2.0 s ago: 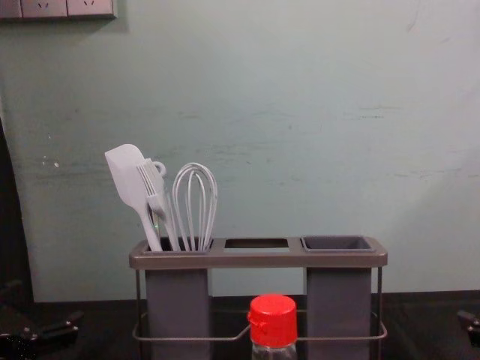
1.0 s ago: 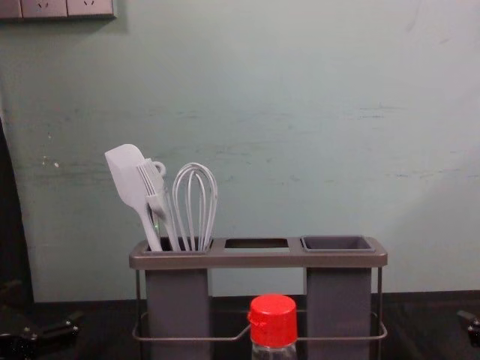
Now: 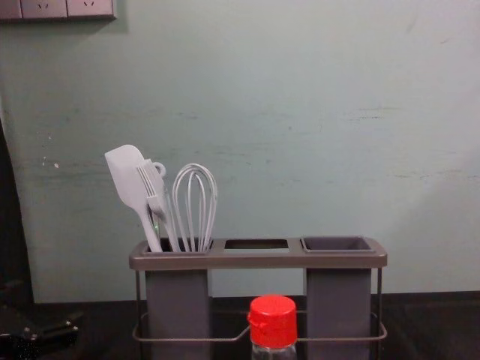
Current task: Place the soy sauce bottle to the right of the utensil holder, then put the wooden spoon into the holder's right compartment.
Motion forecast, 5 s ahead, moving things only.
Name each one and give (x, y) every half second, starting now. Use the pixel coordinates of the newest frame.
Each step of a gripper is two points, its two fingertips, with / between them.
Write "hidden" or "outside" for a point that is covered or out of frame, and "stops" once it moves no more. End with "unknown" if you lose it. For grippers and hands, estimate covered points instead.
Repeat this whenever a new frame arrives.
soy sauce bottle with red cap: (273, 337) (273, 337) (273, 337) (273, 337) (273, 337) (273, 337) (273, 337) (273, 338) (272, 338) (272, 328) (387, 314)
robot's right gripper: outside outside outside/(431, 337) outside/(358, 329) outside/(310, 308) outside/(274, 302) (248, 358)/(275, 303) (254, 343)/(269, 313) (258, 339)/(268, 317) (256, 321)/(267, 297) (364, 275)/(368, 253)

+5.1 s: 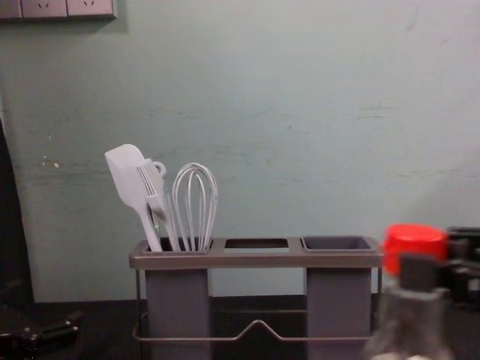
soy sauce bottle with red cap: (411, 311) (462, 314) (462, 301) (443, 294) (433, 295) (425, 298) (420, 301) (425, 304) stops
robot's right gripper: (399, 270)/(402, 249) outside (455, 232)/(466, 222) (428, 226)/(440, 217) (415, 229)/(428, 221) (403, 238)/(416, 229) (407, 246)/(420, 237) (406, 247)/(423, 235) (399, 253)/(430, 230) (407, 245)/(441, 220) (418, 203)/(450, 174)

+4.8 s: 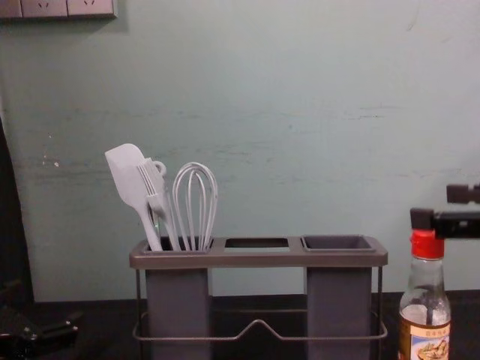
robot's right gripper: (415, 218)/(449, 192) (400, 227)/(424, 194) outside/(375, 338) outside outside outside outside outside outside outside outside

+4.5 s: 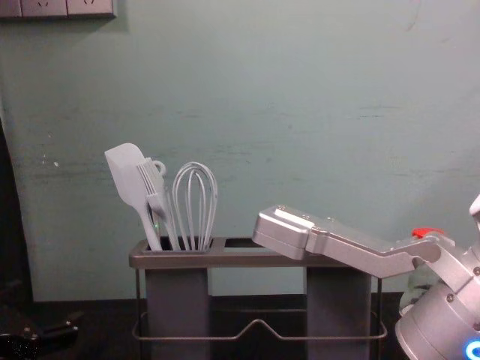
wooden spoon: hidden hidden hidden (316, 283) (337, 207) (337, 161) (323, 128) (306, 120) (306, 135) (319, 153) (335, 167)
robot's right gripper: outside outside outside (255, 264)/(291, 224) (270, 147)/(312, 120) (276, 98)/(319, 77) (272, 66)/(315, 51) (258, 70)/(298, 56) (245, 97)/(283, 82) (255, 125)/(291, 106) (300, 131)/(336, 112)

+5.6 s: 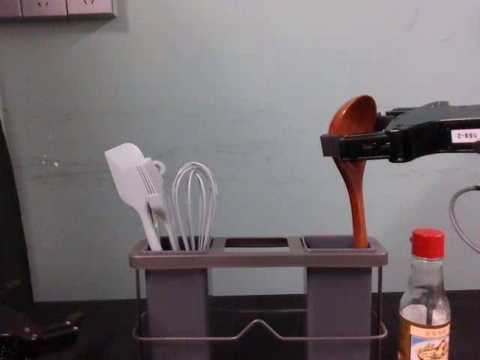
wooden spoon: (354, 178) (347, 200) (345, 217) (342, 230) (332, 234) (323, 237) (315, 240) stops
robot's right gripper: (327, 146)/(362, 124) (321, 168)/(357, 146) (316, 190)/(351, 167) (317, 200)/(352, 178) (316, 202)/(351, 179) (314, 203)/(356, 176) (322, 201)/(367, 173) (356, 209)/(415, 175) (393, 271)/(465, 244) (412, 285)/outside (413, 286)/outside

